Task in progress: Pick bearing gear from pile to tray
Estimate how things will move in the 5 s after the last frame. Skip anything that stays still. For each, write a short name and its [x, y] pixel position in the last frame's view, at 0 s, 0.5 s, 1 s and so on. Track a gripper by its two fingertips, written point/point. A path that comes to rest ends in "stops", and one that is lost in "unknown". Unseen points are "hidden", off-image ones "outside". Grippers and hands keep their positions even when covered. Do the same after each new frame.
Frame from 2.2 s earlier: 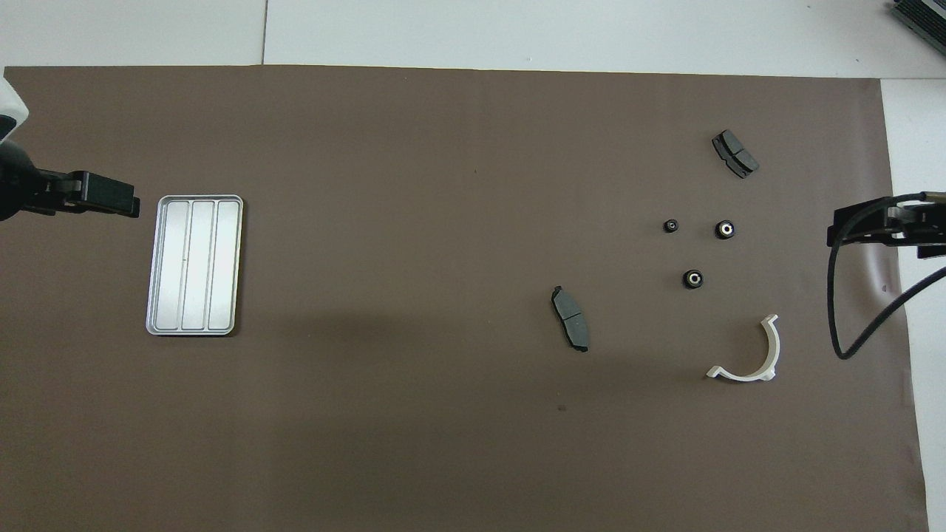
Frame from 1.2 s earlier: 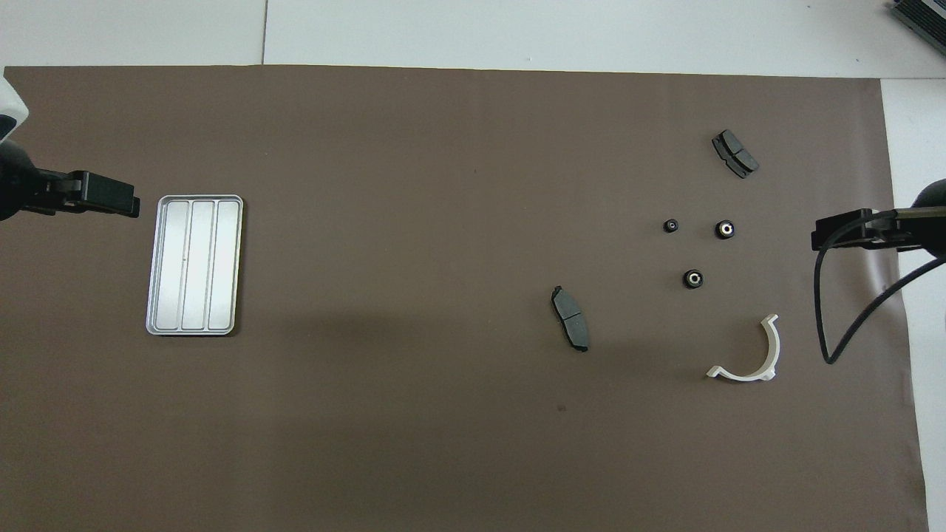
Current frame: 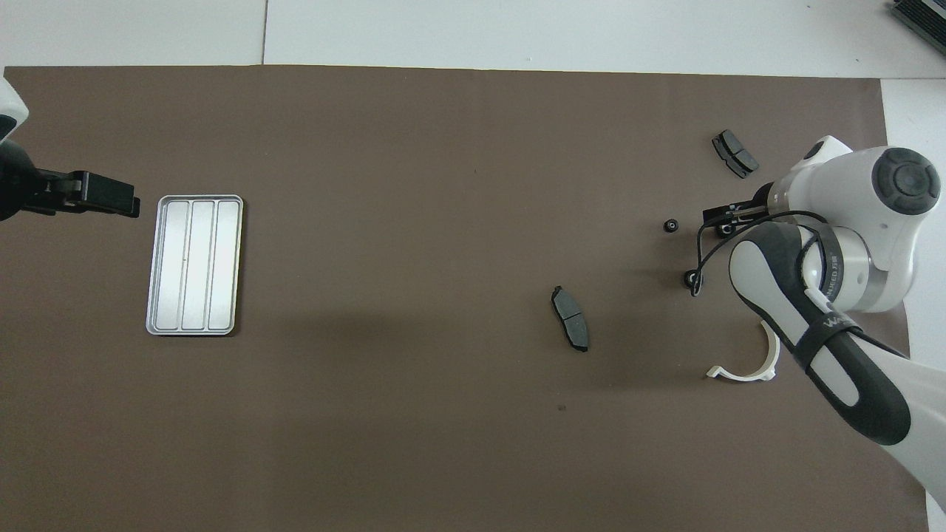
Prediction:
black bearing gear: [724, 229] [724, 229] [724, 229] [724, 229] [724, 229] [724, 227] [728, 213] [643, 210] hidden hidden hidden
robot's left gripper: [128, 205]/[48, 204] [128, 205]/[48, 204] [128, 205]/[48, 204] [128, 205]/[48, 204] [130, 204]/[50, 203] [168, 210]/[89, 204] [210, 219]/[133, 217] [287, 230]/[214, 230] [317, 231]/[250, 233] [337, 221]/[273, 227] [354, 206]/[294, 219]
robot's right gripper: [762, 211]/[711, 218] [758, 224]/[711, 233] [750, 226]/[714, 234] [743, 230]/[712, 236] [741, 231]/[713, 236] [735, 232]/[717, 235] [742, 218]/[723, 219] [655, 215]/[635, 212] [535, 244]/[515, 240] [463, 284]/[444, 280] [470, 289]/[433, 281]

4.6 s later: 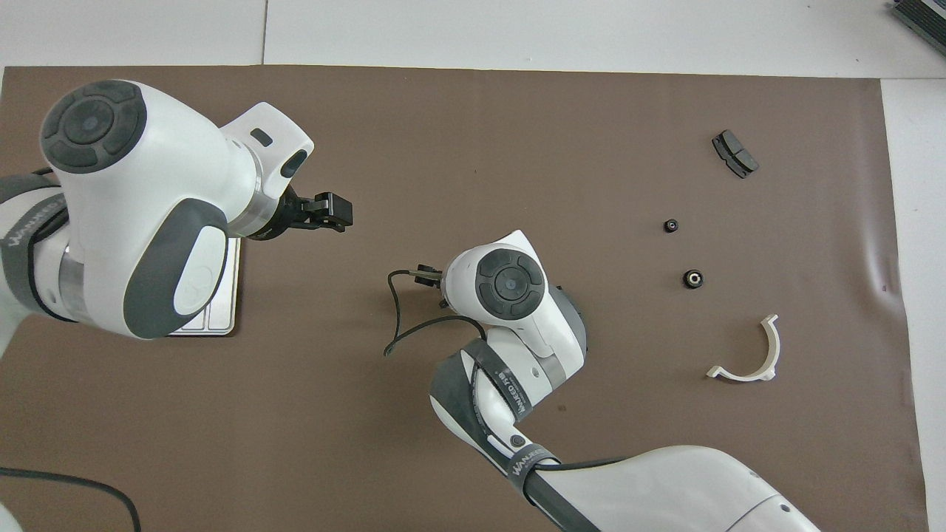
robot's left gripper: [340, 213]/[277, 223] [372, 204]/[312, 219] [425, 201]/[370, 216] [452, 221]/[398, 231] [460, 246]/[412, 254] [468, 263]/[426, 269] [474, 276]/[436, 281] [473, 282]/[438, 286] [474, 286]/[441, 289] [472, 284]/[440, 286] [470, 276]/[437, 278]
robot's right gripper: [460, 288]/[442, 284] [481, 290]/[433, 280] [582, 242]/[525, 232] [693, 215]/[636, 219] [717, 247]/[669, 265] [718, 268]/[677, 287] [709, 276]/[677, 291] [708, 274]/[679, 288] [705, 278]/[681, 289] [701, 279]/[684, 286] [715, 268]/[696, 273]

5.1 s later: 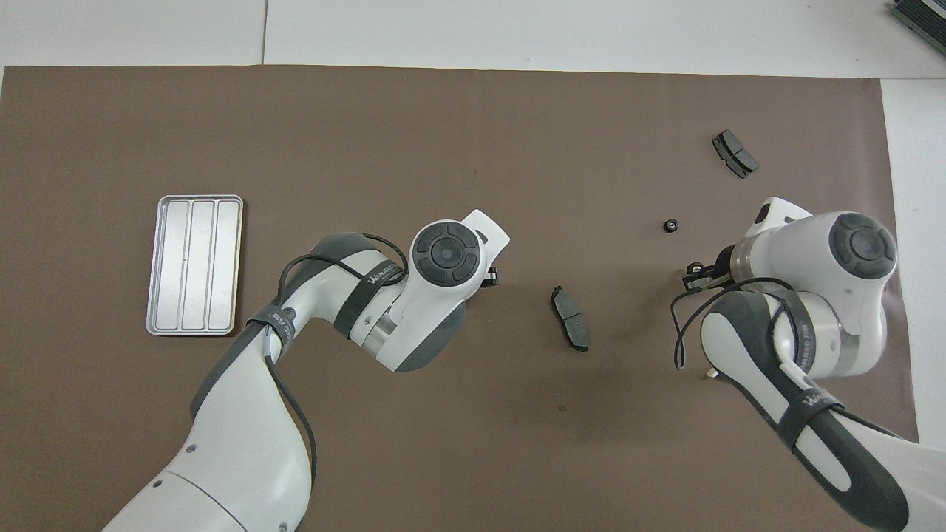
black bearing gear: hidden hidden hidden hidden hidden [273, 209] [213, 225] [202, 243] [206, 247] [207, 247] hidden
black bearing gear: [695, 272] [704, 262] [665, 266] [665, 266] [623, 268] [528, 275] hidden hidden hidden [470, 287] [470, 287]
robot's left gripper: [470, 276]/[438, 277] [468, 277]/[435, 277] [464, 277]/[445, 277] [458, 275]/[439, 276] [399, 221]/[379, 224] [273, 203]/[252, 202] [208, 227]/[188, 224] [212, 238]/[182, 234] [220, 227]/[166, 220] [239, 195]/[182, 190] [353, 208]/[297, 213]
robot's right gripper: [714, 265]/[695, 270] [678, 270]/[658, 273] [675, 271]/[656, 273] [675, 271]/[656, 273] [637, 273]/[617, 273] [528, 281]/[507, 277] [485, 297]/[466, 293] [483, 293]/[456, 288] [547, 256]/[495, 244] [674, 210]/[618, 211] [704, 217]/[654, 227]

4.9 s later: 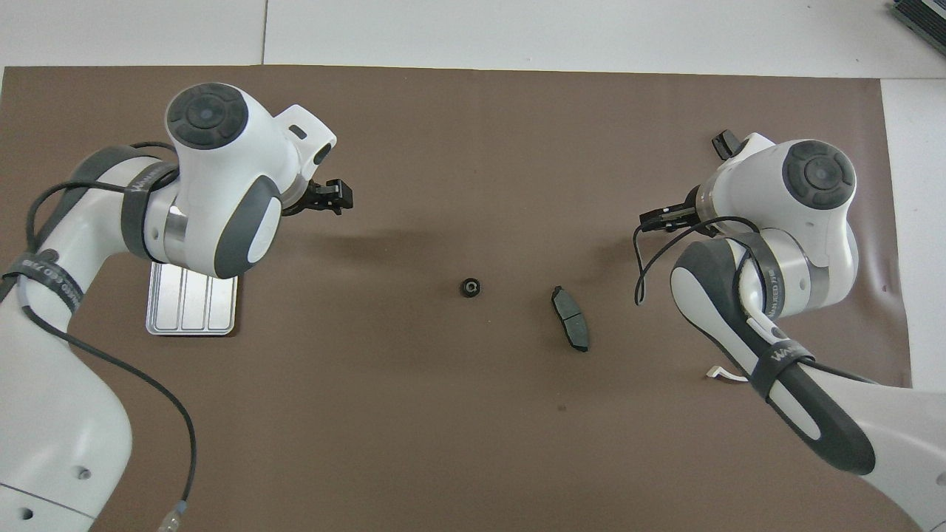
black bearing gear: [470, 287] [470, 287] [470, 287] hidden hidden hidden hidden hidden hidden [418, 238] [382, 225]
robot's left gripper: [335, 205]/[278, 209] [388, 213]/[332, 224] [458, 236]/[405, 249] [485, 259]/[434, 269] [488, 275]/[446, 283] [488, 275]/[451, 281] [486, 276]/[453, 282] [480, 276]/[458, 280] [478, 276]/[460, 279] [448, 241]/[430, 247] [334, 198]/[315, 202]
robot's right gripper: [703, 214]/[651, 223] [687, 225]/[658, 231] [686, 226]/[659, 232] [686, 227]/[660, 234] [680, 227]/[663, 231] [679, 227]/[667, 230] [695, 223]/[682, 225] [695, 223]/[681, 225] [693, 223]/[680, 225] [691, 227]/[678, 228] [594, 245]/[580, 243]

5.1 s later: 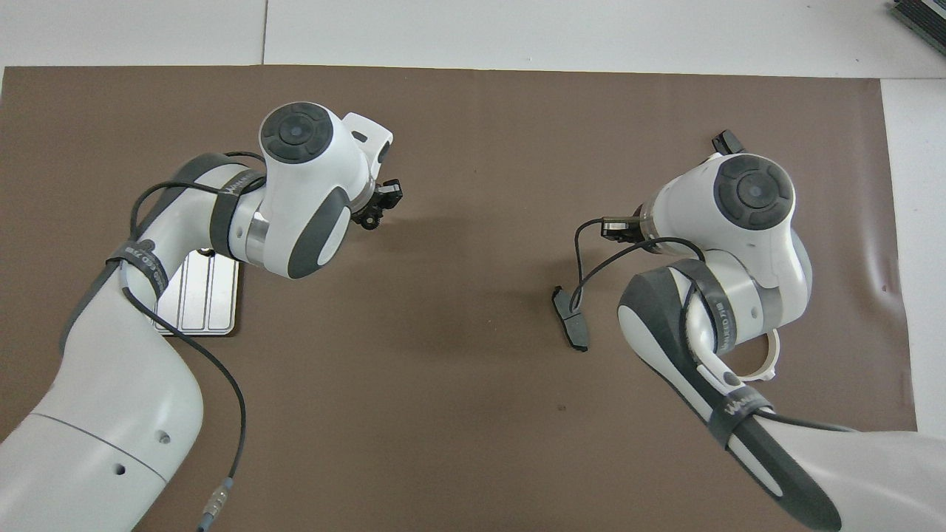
black bearing gear: [370, 220] [204, 223] [174, 255] [170, 276] [180, 284] stops
robot's left gripper: [299, 195]/[280, 199] [211, 217]/[191, 216] [179, 254]/[161, 250] [186, 275]/[168, 271] [201, 262]/[152, 252] [326, 235]/[273, 240] [416, 237]/[369, 250] [466, 248]/[422, 263] [475, 261]/[435, 274] [482, 271]/[448, 281] [477, 270]/[451, 277]
robot's right gripper: [568, 250]/[555, 248] [502, 278]/[490, 275] [477, 287]/[466, 283] [508, 275]/[460, 259] [638, 207]/[580, 195] [708, 193]/[645, 180] [760, 203]/[691, 192] [859, 230]/[783, 220] outside/[870, 253] [932, 266]/[850, 257] [926, 276]/[843, 268]

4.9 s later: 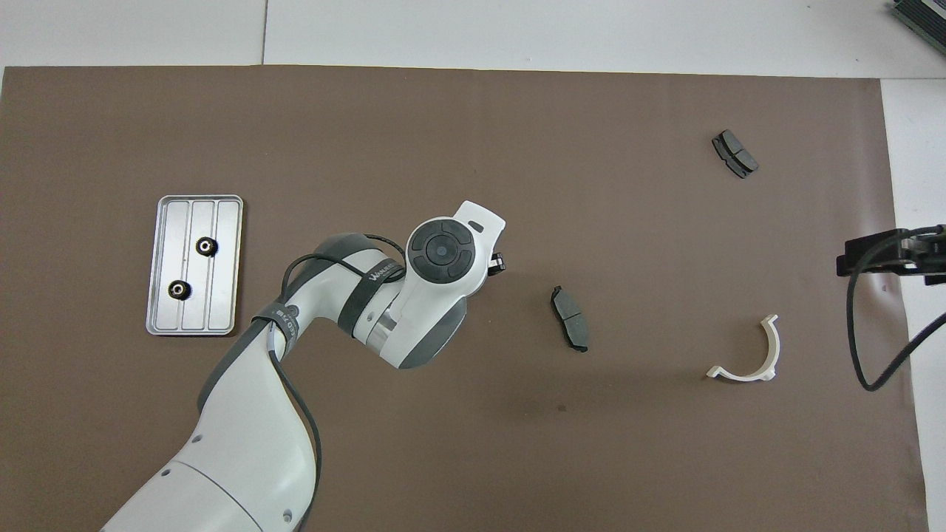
small black bearing gear: hidden hidden hidden hidden hidden hidden [284, 197] [243, 207] [198, 245] [212, 275] [213, 287]
robot's left gripper: [476, 270]/[450, 278] [483, 271]/[458, 277] [481, 271]/[460, 276] [476, 272]/[463, 275] [473, 265]/[460, 268] [401, 212]/[388, 216] [290, 191]/[276, 193] [208, 222]/[195, 222] [197, 254]/[184, 252] [217, 272]/[204, 270] [220, 284]/[207, 281]

